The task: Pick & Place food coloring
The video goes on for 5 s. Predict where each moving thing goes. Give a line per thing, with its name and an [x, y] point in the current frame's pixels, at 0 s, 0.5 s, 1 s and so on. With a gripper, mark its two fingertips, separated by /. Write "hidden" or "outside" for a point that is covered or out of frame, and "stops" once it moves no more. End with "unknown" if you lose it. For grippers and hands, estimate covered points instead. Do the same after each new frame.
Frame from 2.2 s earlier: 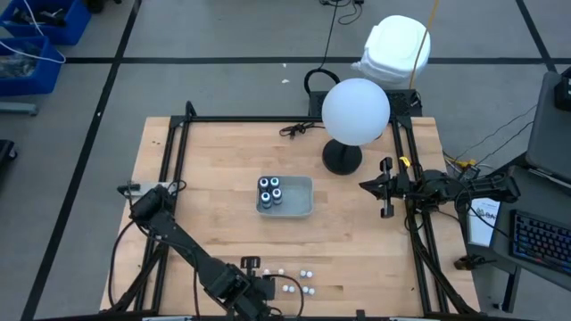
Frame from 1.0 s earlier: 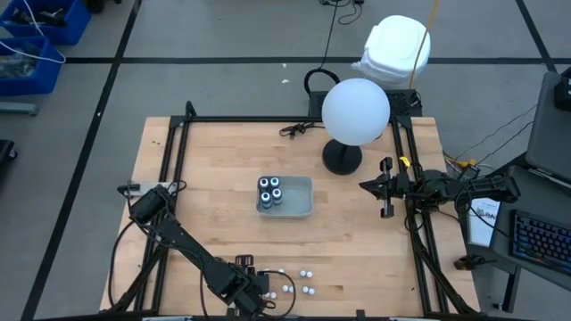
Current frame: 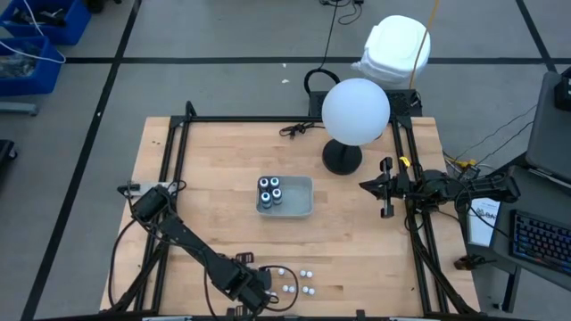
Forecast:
robot's left gripper: [252, 285]/[252, 290] [249, 275]/[249, 280] [243, 238]/[243, 243] [257, 216]/[258, 220] [289, 208]/[289, 212] [299, 191]/[299, 196] [304, 195]/[304, 199] [303, 197]/[303, 201] [302, 198]/[302, 203] [305, 199]/[306, 206] [303, 190]/[305, 203]

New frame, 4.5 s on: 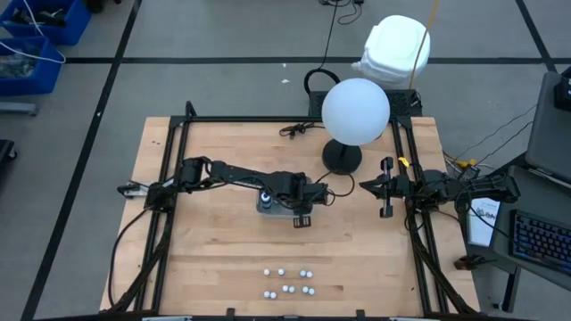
robot's left gripper: [305, 199]/[306, 206] [303, 190]/[305, 203] [264, 176]/[265, 182] [222, 164]/[222, 164] [239, 191]/[239, 191] [237, 198]/[237, 198] [229, 192]/[229, 192] [228, 195]/[228, 195] [228, 181]/[229, 183] stops
robot's right gripper: [358, 186]/[358, 186] [357, 187]/[357, 187] [357, 187]/[357, 187] [357, 187]/[357, 187] [357, 187]/[357, 187] [356, 188]/[356, 188] [356, 188]/[356, 188] [356, 187]/[356, 187] [358, 185]/[358, 185] [360, 182]/[360, 182] [335, 200]/[335, 200]

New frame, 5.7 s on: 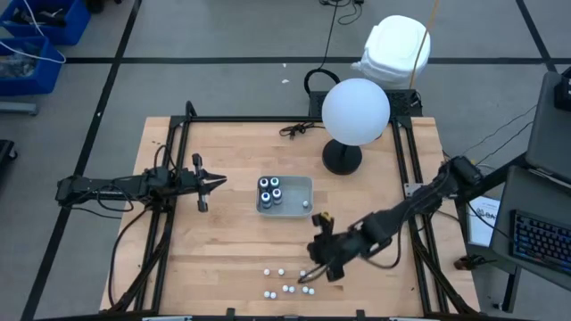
white-capped food coloring bottle: [273, 295] [273, 295] [273, 295] [273, 295] [273, 295] [273, 295] [273, 295] [273, 295] [273, 295] [271, 298] [267, 306]
orange food coloring bottle: [305, 289] [305, 289] [305, 289] [305, 289] hidden hidden hidden [305, 289] [305, 289] [301, 287] [291, 282]
robot's right gripper: [307, 249]/[307, 249] [314, 279]/[314, 279] [314, 286]/[314, 285] [317, 301]/[313, 290] [315, 298]/[312, 288] [313, 294]/[310, 284] [311, 297]/[308, 287] [311, 296]/[309, 287] [312, 295]/[310, 290] [310, 296]/[309, 292] [311, 284]/[311, 283]

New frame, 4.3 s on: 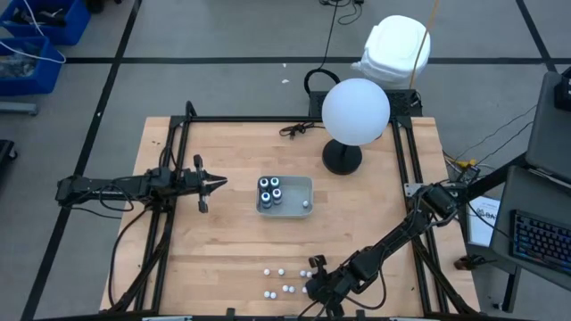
white-capped food coloring bottle: [310, 274] hidden hidden hidden hidden hidden hidden [318, 244] [302, 220] hidden hidden
teal food coloring bottle: [267, 294] [261, 292] [255, 289] [249, 287] stops
white-capped food coloring bottle: [273, 295] [269, 303] [265, 311] [260, 318] stops
orange food coloring bottle: [305, 289] [295, 284] [285, 279] [275, 275] stops
robot's right gripper: [311, 296]/[309, 292] [311, 294]/[311, 293] [310, 278]/[309, 271] [310, 281]/[308, 267] [309, 281]/[307, 270] [307, 277]/[306, 271] [311, 270]/[311, 266] [314, 245]/[314, 242] [301, 222]/[300, 218] [290, 199]/[290, 196] [285, 190]/[285, 186]

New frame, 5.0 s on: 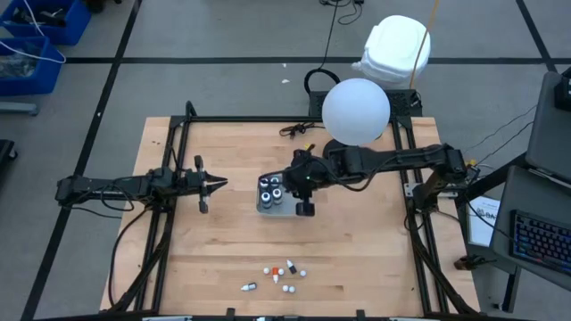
robot's right gripper: [285, 190]/[285, 186] [289, 188]/[289, 185] [288, 189]/[288, 186] [290, 193]/[290, 190] [289, 195]/[289, 192] [291, 195]/[291, 193] [289, 196]/[290, 191] [289, 192]/[290, 185] [317, 177]/[317, 174] [354, 183]/[354, 183] [360, 190]/[360, 190]

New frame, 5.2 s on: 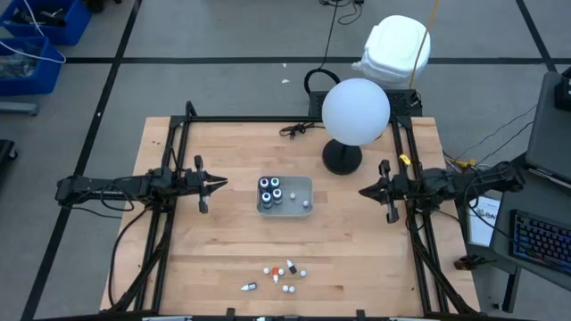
robot's left gripper: [228, 179]/[229, 182] [228, 180]/[229, 182] [228, 183]/[228, 185] [244, 195]/[244, 198] [273, 229]/[273, 232] [278, 265]/[278, 267] [273, 266]/[272, 276] [273, 262]/[271, 280] [267, 259]/[265, 276] [269, 262]/[267, 279] [268, 264]/[266, 280]

